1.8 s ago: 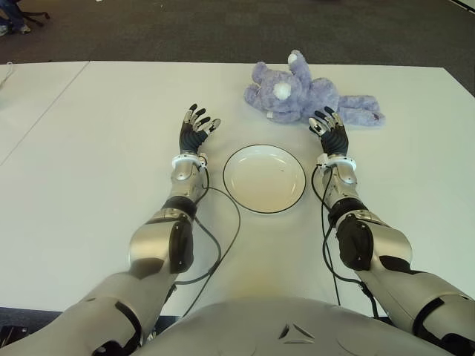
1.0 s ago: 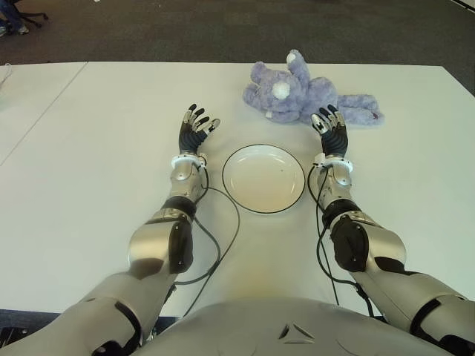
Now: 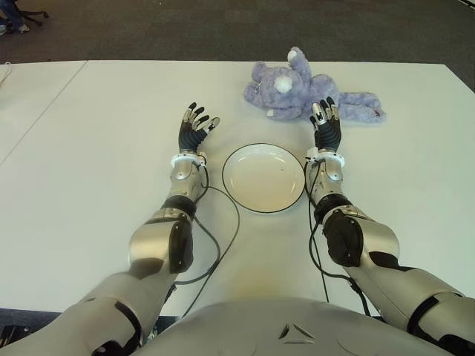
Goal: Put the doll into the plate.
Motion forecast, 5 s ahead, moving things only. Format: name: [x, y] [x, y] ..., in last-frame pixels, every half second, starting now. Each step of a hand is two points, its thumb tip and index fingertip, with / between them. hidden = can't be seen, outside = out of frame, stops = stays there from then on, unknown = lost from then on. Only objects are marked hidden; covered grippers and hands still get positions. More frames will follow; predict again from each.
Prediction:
right robot hand: [315, 104]/[329, 98] [325, 94]/[341, 86] [336, 84]/[353, 75] [344, 75]/[360, 63] [340, 74]/[356, 60] [337, 94]/[353, 76] [338, 133]/[351, 110] [341, 146]/[350, 122] [341, 146]/[349, 122] [341, 146]/[349, 122] [345, 134]/[352, 108]

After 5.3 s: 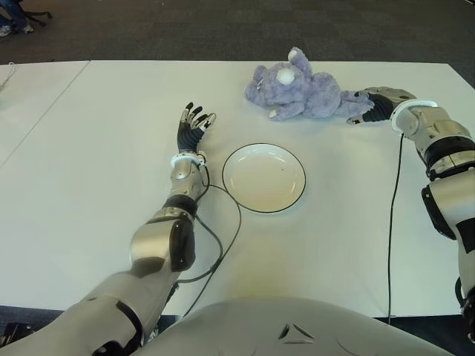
purple plush rabbit: [307, 91] [307, 91] [307, 91] [307, 91] [307, 91] [307, 91] [307, 91] [307, 92] [306, 96] [312, 111] [313, 116]
right robot hand: [348, 122]/[355, 94] [350, 113]/[358, 88] [353, 109]/[360, 83] [339, 106]/[345, 80] [322, 103]/[326, 78] [307, 101]/[310, 75] [304, 100]/[307, 74] [299, 110]/[303, 85] [298, 131]/[300, 102] [318, 179]/[301, 145] [337, 212]/[304, 170]

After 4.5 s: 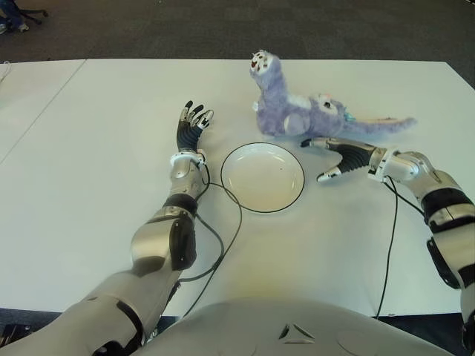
purple plush rabbit: [312, 111] [313, 116] [314, 122] [315, 125] stops
right robot hand: [318, 179]/[301, 145] [337, 212]/[304, 170] [355, 244]/[306, 196] [367, 239]/[319, 185] [371, 177]/[347, 121] [374, 115]/[375, 56] [382, 66]/[413, 5] [391, 50]/[430, 1] [347, 64]/[365, 33] [311, 86]/[323, 62] [298, 107]/[307, 87]

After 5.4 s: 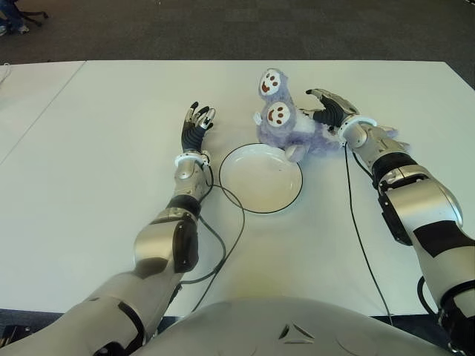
purple plush rabbit: [315, 125] [317, 127] [320, 129] [323, 132] [326, 135] [328, 142] [330, 152] [331, 163] [332, 170] stops
white plate with dark rim: [261, 179] [261, 179] [260, 179] [260, 180] [259, 181] [257, 184] [252, 190] [251, 193] stops
right robot hand: [300, 111]/[307, 92] [305, 114]/[311, 98] [311, 118]/[315, 104] [314, 121]/[321, 108] [319, 125]/[326, 111] [323, 132]/[327, 113] [326, 141]/[324, 112] [327, 154]/[321, 117] [327, 163]/[315, 132] [327, 165]/[315, 138] [326, 162]/[320, 135]

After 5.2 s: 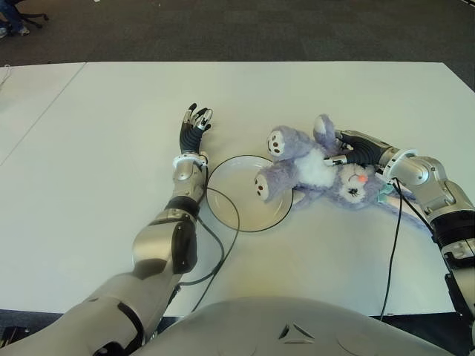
purple plush rabbit: [332, 169] [329, 159] [331, 150] [336, 145] [334, 145] [334, 146] [333, 147] [331, 150] [330, 152] stops
right robot hand: [324, 161]/[324, 133] [326, 148]/[328, 124] [335, 139]/[342, 126] [345, 136]/[355, 132] [347, 136]/[358, 133] [348, 134]/[359, 131] [345, 133]/[355, 127] [336, 133]/[344, 120] [332, 136]/[337, 113] [332, 139]/[336, 110] [333, 138]/[336, 108]

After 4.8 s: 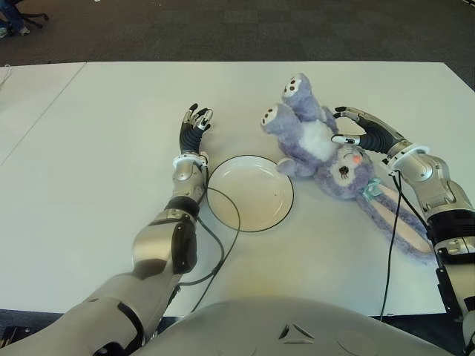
right robot hand: [332, 139]/[335, 109] [334, 138]/[337, 105] [337, 141]/[339, 99] [329, 165]/[333, 123] [318, 177]/[325, 139] [314, 174]/[324, 137] [313, 170]/[323, 135] [317, 159]/[323, 140] [322, 151]/[327, 144] [325, 149]/[335, 146] [328, 147]/[342, 146]

